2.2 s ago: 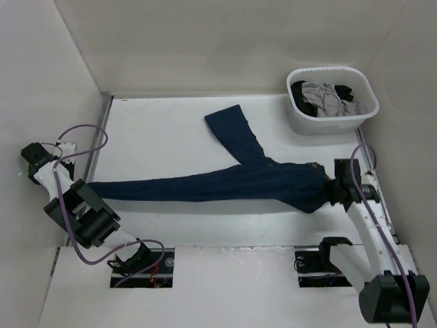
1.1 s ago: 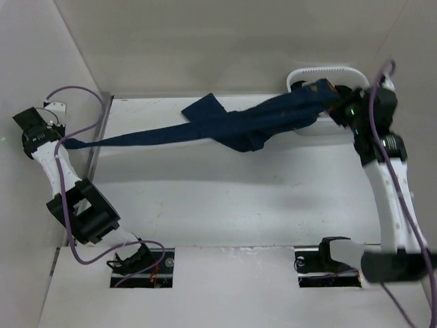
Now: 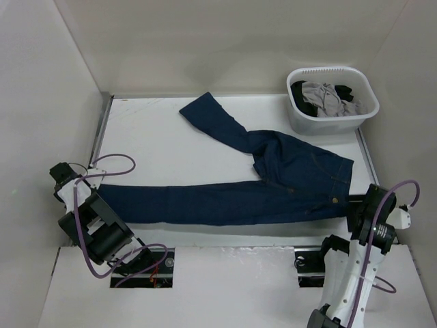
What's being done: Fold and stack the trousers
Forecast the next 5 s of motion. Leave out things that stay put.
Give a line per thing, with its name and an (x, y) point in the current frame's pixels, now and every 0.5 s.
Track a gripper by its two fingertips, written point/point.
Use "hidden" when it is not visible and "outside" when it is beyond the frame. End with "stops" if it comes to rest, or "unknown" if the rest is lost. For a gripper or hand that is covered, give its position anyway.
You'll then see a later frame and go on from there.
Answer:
dark blue jeans: (246, 183) (242, 193) (242, 193) (242, 193) (242, 193) (242, 193) (234, 195) stops
robot's left gripper: (78, 211)/(85, 213) (102, 121)/(119, 128) (172, 118)/(186, 121) (179, 113)/(190, 113) (179, 105)/(191, 105) (183, 122)/(184, 122) (136, 146)/(138, 146) (142, 118)/(145, 119) (158, 126)/(171, 131) (99, 114)/(115, 115) (120, 122)/(135, 120)
robot's right gripper: (349, 199)/(351, 217) (341, 171)/(351, 195) (334, 157)/(347, 176) (337, 153)/(350, 172) (337, 150)/(349, 169) (338, 162)/(338, 162) (323, 151)/(335, 168) (319, 145)/(333, 162) (319, 147)/(333, 162) stops

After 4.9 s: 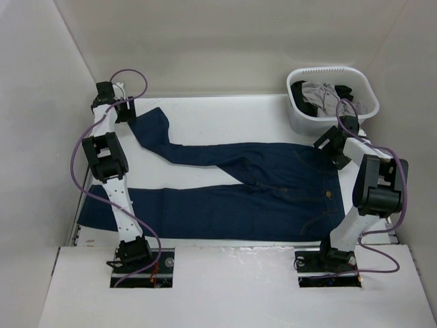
dark blue jeans: (231, 194) (231, 194) (230, 195) (226, 197) (223, 196) (219, 202) (218, 204) (220, 204) (222, 204) (219, 213) (215, 218)
robot's left gripper: (120, 122)/(135, 121) (130, 126)/(135, 125) (124, 138)/(125, 137) (89, 144)/(90, 143) (75, 143)/(76, 142) (70, 201)/(72, 201) (80, 211)/(82, 211) (78, 212)/(80, 211) (63, 203)/(65, 203) (64, 230)/(66, 230) (59, 227)/(61, 227)
robot's right gripper: (318, 149)/(333, 164) (322, 147)/(337, 163) (320, 151)/(334, 167) (318, 160)/(318, 160) (342, 142)/(342, 142) (335, 170)/(340, 186) (321, 173)/(324, 196) (319, 160)/(319, 179) (329, 152)/(329, 152) (331, 206)/(331, 206) (339, 210)/(339, 213)

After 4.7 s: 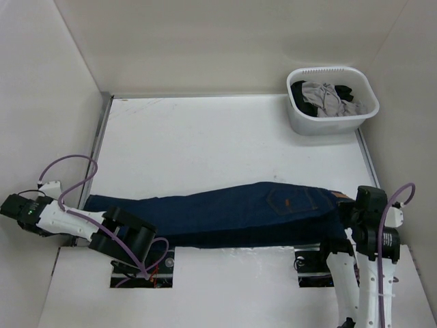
dark blue jeans: (217, 218) (213, 219) (212, 219) (210, 211) (207, 201) (203, 191) (205, 190) (211, 190) (233, 188) (244, 190) (251, 192)
robot's left gripper: (58, 230)/(60, 230) (66, 228)/(73, 228) (73, 193)/(88, 196) (122, 189)/(131, 198) (138, 154)/(146, 165) (99, 162)/(111, 170) (80, 191)/(94, 197) (72, 199)/(87, 205) (102, 184)/(111, 191) (112, 184)/(119, 193) (127, 183)/(130, 193)
robot's right gripper: (340, 205)/(340, 205) (331, 200)/(338, 226) (287, 198)/(305, 216) (273, 213)/(291, 230) (269, 165)/(285, 181) (309, 160)/(323, 178) (305, 155)/(317, 173) (328, 173)/(328, 174) (346, 176)/(346, 177) (363, 186)/(363, 187) (370, 193)/(370, 194)

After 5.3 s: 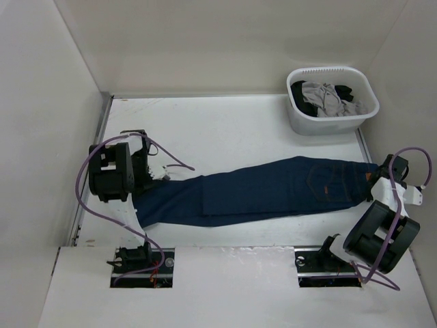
dark blue jeans: (251, 192) (251, 191) (249, 190) (249, 190) (249, 191) (250, 191) (250, 194) (254, 194) (250, 178) (236, 173) (236, 173)
robot's left gripper: (128, 195)/(132, 203) (128, 194)/(129, 196) (125, 171)/(126, 173) (115, 171)/(123, 179) (174, 153)/(180, 163) (212, 182)/(216, 189) (209, 178)/(213, 188) (168, 205)/(175, 214) (162, 179)/(172, 184) (143, 170)/(154, 174) (141, 170)/(153, 173)
robot's right gripper: (372, 193)/(372, 195) (373, 193)/(373, 194) (370, 191)/(370, 192) (363, 179)/(368, 202) (357, 180)/(364, 202) (352, 177)/(358, 200) (314, 156)/(333, 171) (252, 201)/(274, 203) (244, 173)/(265, 176) (305, 160)/(320, 178) (338, 183)/(339, 205)

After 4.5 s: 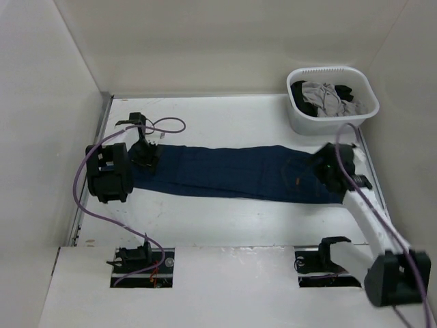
dark blue jeans: (236, 173) (236, 173) (235, 170) (236, 173) (229, 178) (219, 179) (209, 180) (204, 180) (203, 180) (211, 178) (251, 168)
robot's left gripper: (143, 170)/(154, 174) (141, 170)/(153, 173) (138, 171)/(150, 174) (137, 170)/(149, 173) (137, 174)/(149, 177) (137, 174)/(149, 176) (137, 174)/(149, 176) (134, 173)/(146, 176) (127, 173)/(140, 176) (118, 174)/(131, 177) (140, 164)/(152, 169)
robot's right gripper: (305, 160)/(320, 178) (338, 183)/(339, 205) (340, 193)/(340, 193) (356, 181)/(356, 181) (300, 142)/(300, 142) (221, 169)/(221, 169) (205, 173)/(206, 172) (208, 188)/(229, 179) (257, 186)/(275, 195) (267, 177)/(267, 177) (302, 143)/(303, 143)

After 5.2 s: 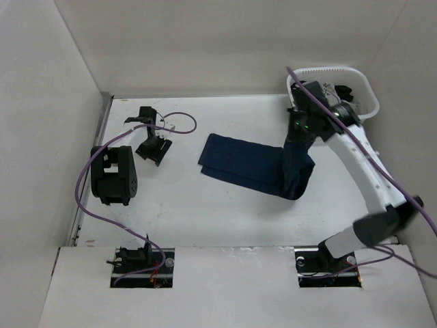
dark blue jeans: (266, 164) (254, 162) (246, 161) (246, 161) (241, 164) (227, 171) (226, 173) stops
robot's left gripper: (147, 159)/(158, 165) (144, 158)/(156, 163) (145, 155)/(158, 161) (208, 147)/(218, 155) (209, 163)/(216, 168) (187, 172)/(198, 179) (202, 148)/(211, 155) (195, 148)/(205, 154) (189, 133)/(201, 142) (190, 171)/(200, 181) (184, 182)/(194, 191)
robot's right gripper: (290, 139)/(290, 139) (245, 138)/(245, 138) (194, 141)/(204, 141) (267, 167)/(285, 177) (269, 183)/(272, 185) (260, 186)/(260, 186) (261, 190)/(261, 190) (260, 190)/(261, 190) (255, 162)/(273, 167) (251, 155)/(251, 155) (251, 146)/(261, 149)

